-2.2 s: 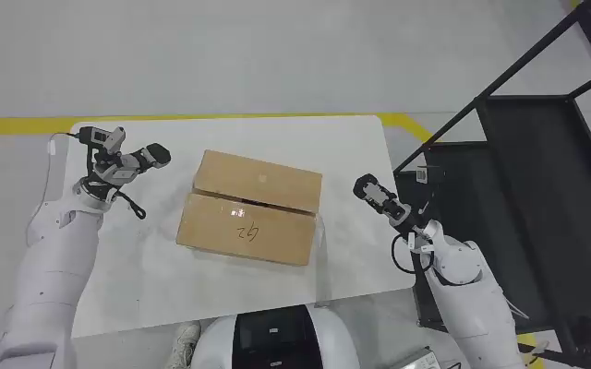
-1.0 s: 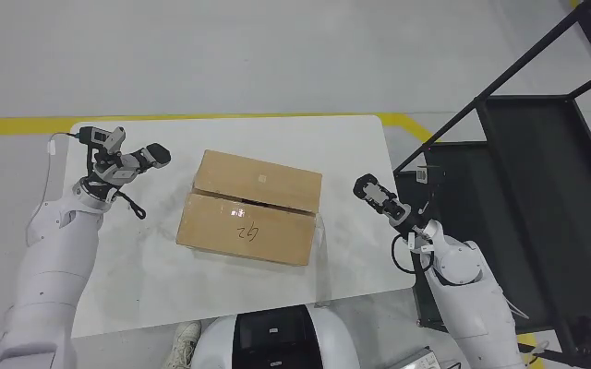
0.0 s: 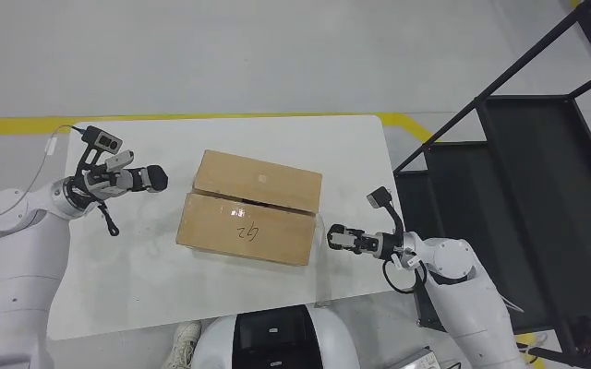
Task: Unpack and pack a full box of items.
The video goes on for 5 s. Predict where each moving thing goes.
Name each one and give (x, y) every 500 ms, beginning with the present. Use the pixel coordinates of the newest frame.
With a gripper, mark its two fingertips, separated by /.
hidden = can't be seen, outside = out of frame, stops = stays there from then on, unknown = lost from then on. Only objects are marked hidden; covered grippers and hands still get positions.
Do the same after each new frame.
blue spray can with red cap: hidden hidden hidden hidden (258, 246) (260, 244) (263, 239) (265, 235) stops
robot's left gripper: (169, 175)/(127, 154) (169, 164)/(160, 160) (174, 166)/(163, 161) (178, 166)/(157, 160) (177, 168)/(151, 162) (180, 187)/(145, 173) (188, 203)/(159, 181) (198, 186)/(173, 162) (202, 148)/(170, 115) (199, 123)/(190, 89) (204, 122)/(204, 95)
robot's right gripper: (331, 238)/(328, 235) (316, 236)/(315, 235) (311, 230)/(312, 229) (316, 287)/(300, 274) (263, 329)/(277, 301) (266, 290)/(292, 271) (279, 300)/(293, 280) (327, 283)/(318, 267) (336, 271)/(325, 259) (342, 256)/(333, 249) (341, 249)/(333, 244)

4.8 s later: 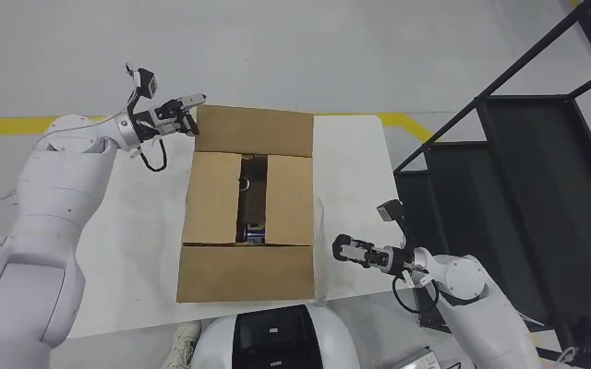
robot's left gripper: (201, 123)/(203, 96) (204, 122)/(204, 95) (214, 121)/(222, 97) (196, 130)/(215, 108) (179, 126)/(175, 105) (180, 173)/(163, 158) (180, 172)/(167, 157) (171, 167)/(156, 153) (165, 160)/(143, 145) (148, 147)/(95, 132) (163, 155)/(146, 128)
robot's right gripper: (341, 251)/(333, 245) (342, 249)/(333, 244) (342, 249)/(333, 244) (342, 249)/(333, 244) (307, 232)/(313, 229) (245, 245)/(271, 246) (242, 248)/(268, 248) (197, 232)/(239, 239) (172, 226)/(212, 227) (111, 240)/(162, 230) (119, 250)/(170, 238)

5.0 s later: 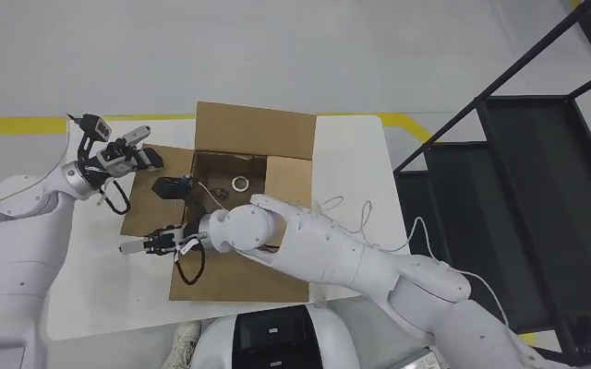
robot's left gripper: (163, 155)/(146, 128) (178, 180)/(174, 153) (165, 153)/(149, 130) (239, 165)/(247, 152) (270, 179)/(291, 169) (294, 176)/(303, 163) (315, 194)/(322, 178) (268, 181)/(266, 166) (217, 177)/(193, 165) (177, 166)/(139, 153) (176, 170)/(140, 155)
robot's right gripper: (119, 250)/(170, 238) (215, 234)/(243, 230) (265, 226)/(280, 226) (291, 232)/(298, 233) (289, 242)/(296, 240) (266, 272)/(279, 259) (275, 257)/(293, 248) (312, 222)/(345, 232) (303, 208)/(337, 221) (260, 215)/(307, 209) (232, 219)/(286, 207)

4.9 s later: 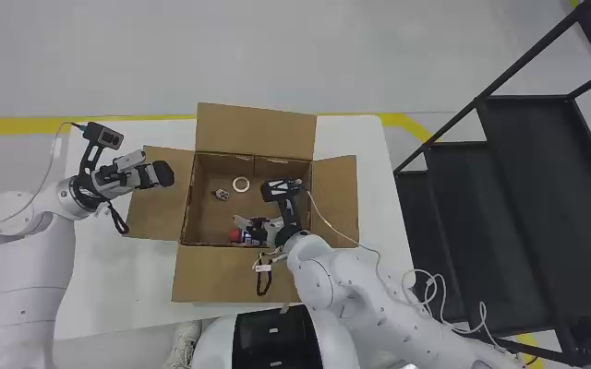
robot's right gripper: (232, 219)/(285, 207) (232, 219)/(286, 207) (232, 219)/(286, 207) (232, 219)/(286, 207) (232, 219)/(286, 207) (232, 219)/(286, 207) (232, 219)/(286, 207) (231, 220)/(283, 207) (233, 225)/(270, 183) (245, 225)/(278, 183) (263, 242)/(275, 192)

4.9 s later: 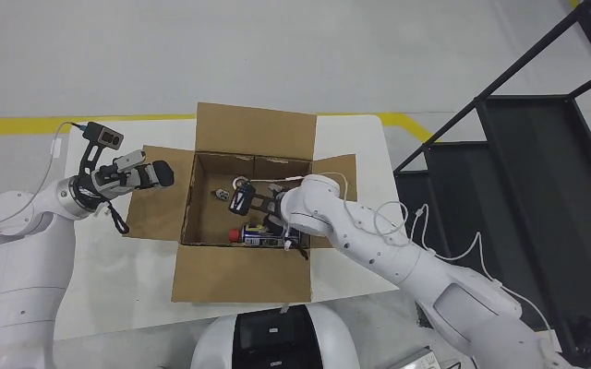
blue spray can with red cap: (265, 235) (264, 237) (265, 239) (260, 226) (260, 207) (260, 197) (260, 197) (260, 196) (329, 184) (382, 174) (391, 173)
robot's right gripper: (260, 236)/(278, 187) (262, 251)/(270, 203) (259, 253)/(267, 208) (255, 237)/(260, 211) (255, 222)/(265, 192) (257, 219)/(269, 188) (257, 219)/(269, 188) (257, 219)/(269, 188) (310, 193)/(329, 159) (351, 189)/(374, 159) (384, 175)/(408, 158)

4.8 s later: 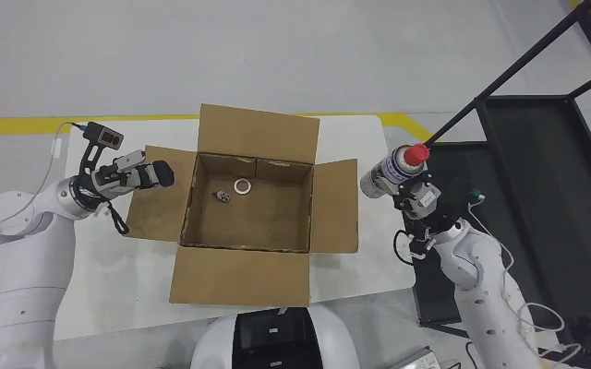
blue spray can with red cap: (393, 172) (386, 176) (383, 180) (382, 183) stops
robot's right gripper: (375, 177)/(399, 154) (374, 175)/(396, 163) (370, 179)/(391, 171) (366, 183)/(389, 175) (374, 185)/(415, 166) (353, 197)/(396, 144) (276, 223)/(299, 163) (261, 222)/(283, 162) (261, 222)/(283, 162) (256, 224)/(276, 167) (222, 223)/(255, 188)

